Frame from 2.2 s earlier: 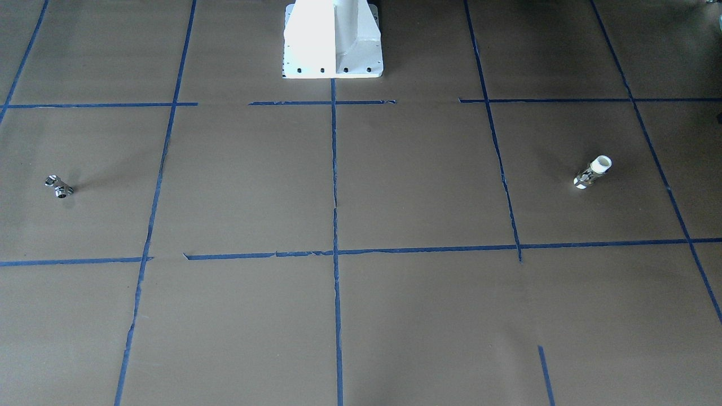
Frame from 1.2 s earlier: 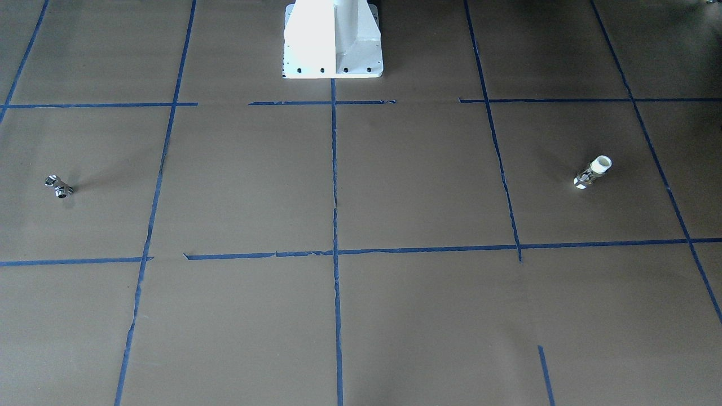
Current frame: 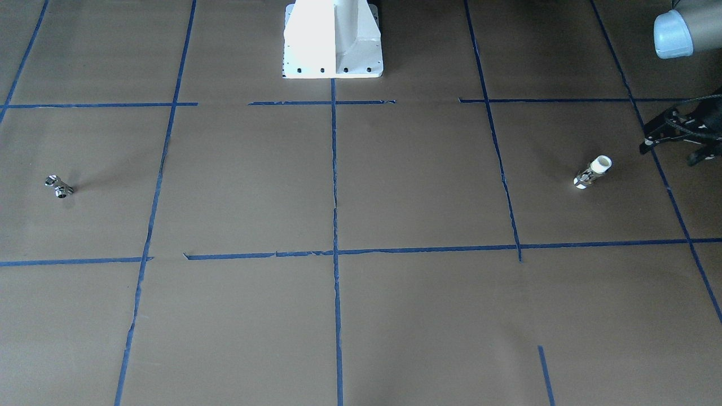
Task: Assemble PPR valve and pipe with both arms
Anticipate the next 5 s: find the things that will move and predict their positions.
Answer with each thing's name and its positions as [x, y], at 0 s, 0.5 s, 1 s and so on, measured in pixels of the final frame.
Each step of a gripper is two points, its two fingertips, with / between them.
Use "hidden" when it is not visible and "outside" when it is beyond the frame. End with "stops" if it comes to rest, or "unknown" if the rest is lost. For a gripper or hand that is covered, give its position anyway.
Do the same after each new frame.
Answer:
white-capped PPR valve: [592, 173] [592, 173] [592, 173] [592, 173] [592, 173] [592, 173] [570, 177] [547, 181] [525, 185] [431, 181] [355, 177]
robot's left gripper: [687, 164]/[642, 153] [645, 157]/[604, 152] [628, 161]/[589, 157] [625, 164]/[587, 160] [622, 167]/[584, 162] [611, 169]/[585, 166] [603, 169]/[589, 167] [592, 172]/[577, 171] [544, 181]/[528, 180] [436, 170]/[420, 171] [354, 172]/[338, 174]

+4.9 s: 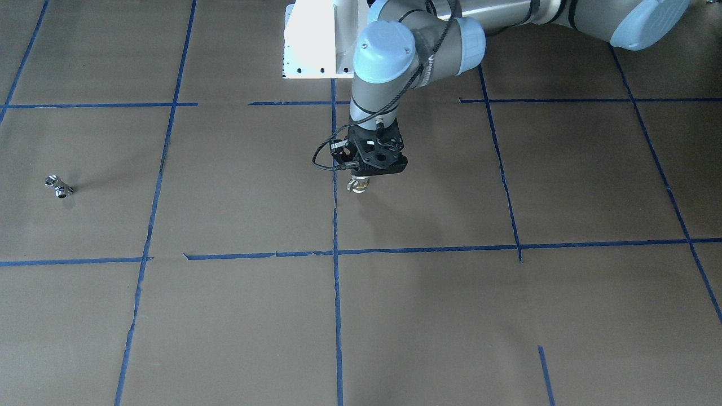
white-capped PPR valve: [359, 177] [345, 176] [331, 175] stops
robot's left gripper: [371, 172]/[355, 174] [337, 170]/[322, 172] [338, 171]/[323, 173] [339, 172]/[324, 174] [339, 172]/[324, 174] [341, 173]/[324, 175] [351, 171]/[315, 176] [369, 164]/[327, 167] [479, 168]/[437, 161] [646, 161]/[601, 151] outside/[709, 123]

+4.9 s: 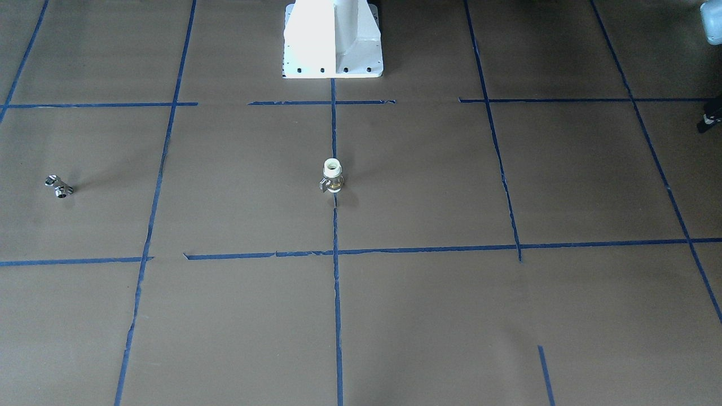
chrome pipe fitting: [59, 186] [59, 186] [59, 186] [59, 186] [59, 186] [61, 187] [63, 187] [106, 184] [174, 178] [242, 173] [279, 166]
robot's left gripper: outside/[696, 131] outside/[712, 113] stops
robot's right gripper: outside outside [35, 184]/outside [66, 181]/[22, 186] [77, 177]/[35, 183] [78, 180]/[43, 185] [69, 183]/[56, 185] [88, 188]/[75, 190] [162, 196]/[150, 196] [251, 173]/[238, 171] [320, 158]/[308, 153]

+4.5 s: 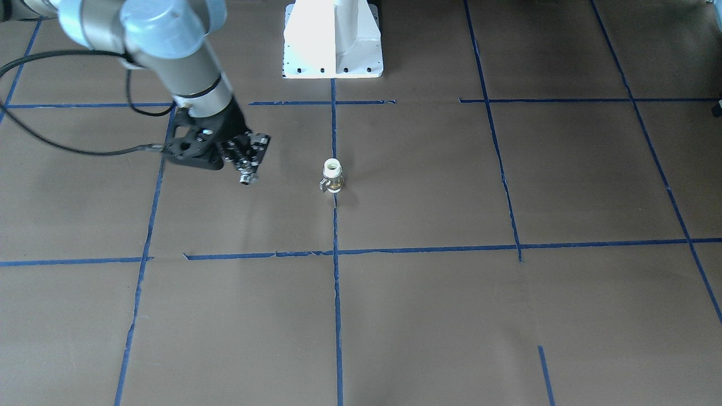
chrome pipe fitting: [246, 173] [281, 166] [316, 159] [330, 156] [332, 155] [334, 155] [333, 157] stops
robot's right gripper: [256, 172]/[243, 170] [322, 157]/[311, 153] [338, 158]/[327, 153] [337, 153]/[324, 153] [337, 152]/[325, 154] [341, 149]/[329, 152] [341, 152]/[328, 154] [339, 155]/[327, 157] stops

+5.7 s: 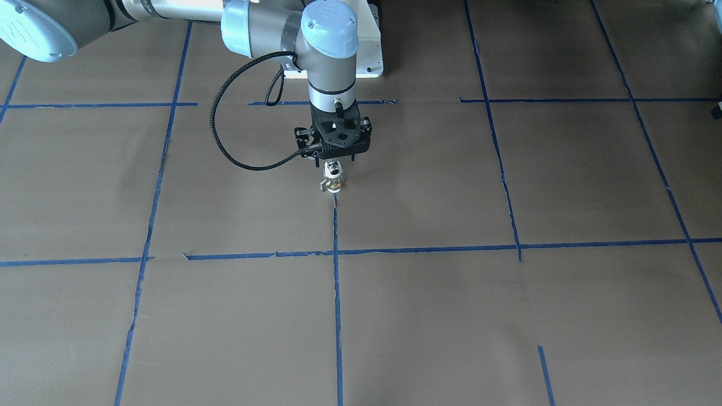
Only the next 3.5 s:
robot's right gripper: [351, 162]/[322, 167] [353, 164]/[308, 172] [296, 196]/[247, 207] [164, 233]/[111, 250] [4, 221]/outside outside outside outside

